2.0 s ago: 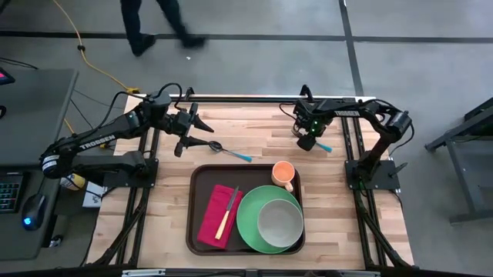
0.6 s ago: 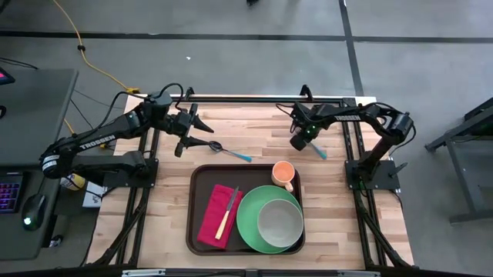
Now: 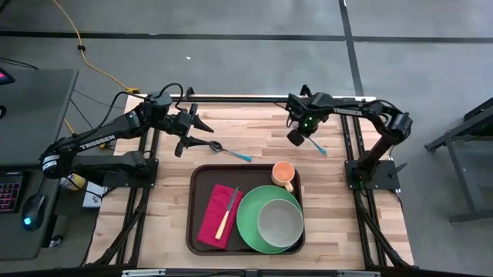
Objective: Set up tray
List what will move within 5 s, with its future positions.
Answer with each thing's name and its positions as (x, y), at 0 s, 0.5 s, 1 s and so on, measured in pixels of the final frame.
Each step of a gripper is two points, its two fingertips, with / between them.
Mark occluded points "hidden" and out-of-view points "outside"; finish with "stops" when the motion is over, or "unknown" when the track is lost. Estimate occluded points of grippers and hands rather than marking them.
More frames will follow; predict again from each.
fork with teal handle: (310, 139) (317, 145) (299, 183) (277, 192) (253, 194) (233, 203) (218, 210) stops
robot's left gripper: (213, 132)/(209, 144) (213, 131)/(209, 144) (213, 131)/(209, 144) (215, 123)/(212, 136) (214, 115)/(214, 128) (206, 98)/(209, 111) (200, 98)/(205, 110) (200, 101)/(205, 113) stops
robot's right gripper: (301, 136)/(301, 136) (308, 141)/(308, 141) (289, 178)/(289, 178) (265, 188)/(265, 188) (230, 179)/(230, 179) (203, 194)/(203, 194) (217, 198)/(217, 198) (219, 203)/(219, 203) stops

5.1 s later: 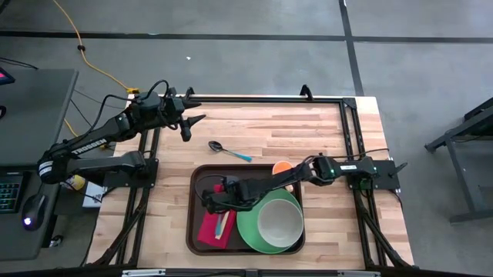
robot's left gripper: (200, 104)/(205, 116) (201, 105)/(205, 117) (201, 105)/(205, 117) (201, 107)/(205, 119) (202, 108)/(205, 120) (202, 108)/(205, 120) (202, 108)/(205, 120) (204, 112)/(206, 125) (205, 117)/(206, 129) (192, 94)/(198, 104) (174, 87)/(181, 97)
robot's right gripper: (219, 202)/(219, 202) (218, 204)/(218, 204) (222, 205)/(222, 205) (219, 207)/(219, 207) (221, 208)/(221, 208) (219, 207)/(224, 207) (214, 204)/(220, 204) (216, 191)/(222, 190) (223, 153)/(227, 148) (247, 137)/(248, 132) (239, 148)/(239, 143)

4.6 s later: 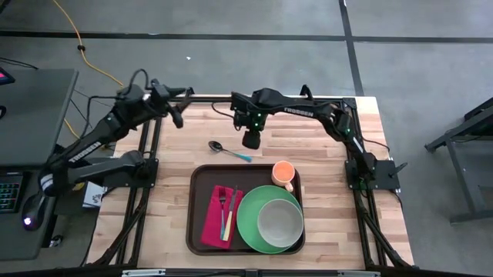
robot's left gripper: (186, 89)/(193, 99) (174, 88)/(180, 99) (177, 95)/(182, 107) (171, 111)/(179, 116) (179, 114)/(186, 118) (204, 126)/(210, 126) (227, 133)/(229, 143) (225, 142)/(219, 152) (232, 144)/(225, 153) (232, 144)/(227, 152) (230, 147)/(226, 154)
robot's right gripper: (248, 140)/(249, 134) (235, 149)/(235, 143) (227, 149)/(228, 144) (238, 123)/(242, 119) (279, 78)/(281, 76) (309, 69)/(309, 69) stops

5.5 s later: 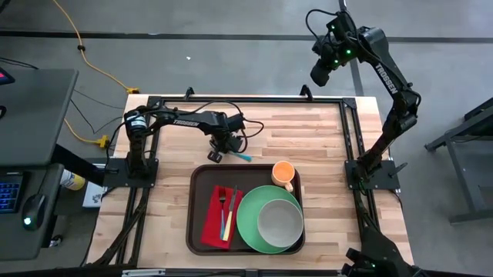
spoon with teal handle: (230, 151) (229, 138) (227, 131) (220, 146) (218, 174) (216, 203) (218, 214) stops
robot's left gripper: (228, 151)/(226, 154) (227, 150)/(227, 150) (226, 130)/(226, 130) (218, 142)/(218, 142) (217, 171)/(217, 171) (217, 200)/(216, 200) (210, 211)/(210, 211) (210, 206)/(210, 206) (211, 208)/(211, 208) stops

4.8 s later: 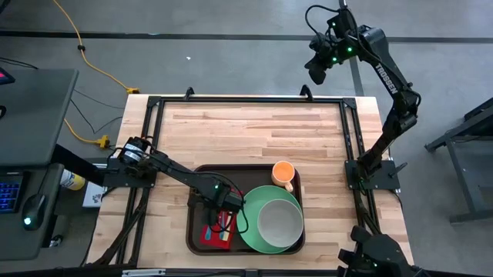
spoon with teal handle: (213, 215) (216, 212) (219, 209) (219, 207) stops
robot's left gripper: (213, 210)/(213, 210) (217, 204)/(217, 204) (219, 203)/(215, 203) (224, 200)/(220, 200) (222, 193)/(218, 193) (222, 180)/(220, 184) (224, 181)/(224, 182) (216, 172)/(217, 174) (198, 152)/(199, 153) (169, 126)/(171, 128) (179, 145)/(180, 147)
robot's right gripper: (304, 67)/(304, 67) (304, 67)/(304, 67) (304, 67)/(304, 67) (304, 67)/(304, 67) (304, 66)/(304, 66) (304, 66)/(304, 66) (303, 66)/(303, 66) (299, 70)/(299, 70) (286, 104)/(286, 104) (250, 144)/(250, 144) (239, 151)/(239, 151)

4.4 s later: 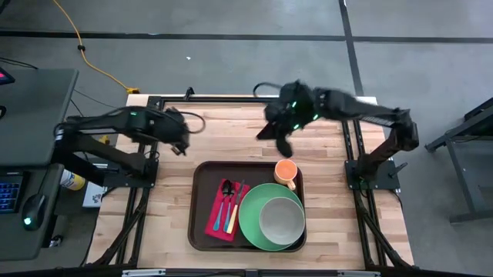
robot's left gripper: (173, 125)/(175, 127) (175, 139)/(176, 141) (187, 171)/(187, 171) (195, 184)/(195, 185) (210, 188)/(210, 189) (216, 180)/(214, 183) (219, 179)/(217, 184) (221, 176)/(217, 181) (220, 171)/(217, 176) (221, 174)/(218, 179) (223, 176)/(220, 180)
robot's right gripper: (259, 137)/(259, 137) (239, 153)/(239, 153) (257, 154)/(257, 154) (277, 176)/(277, 176) (278, 181)/(278, 181) stops

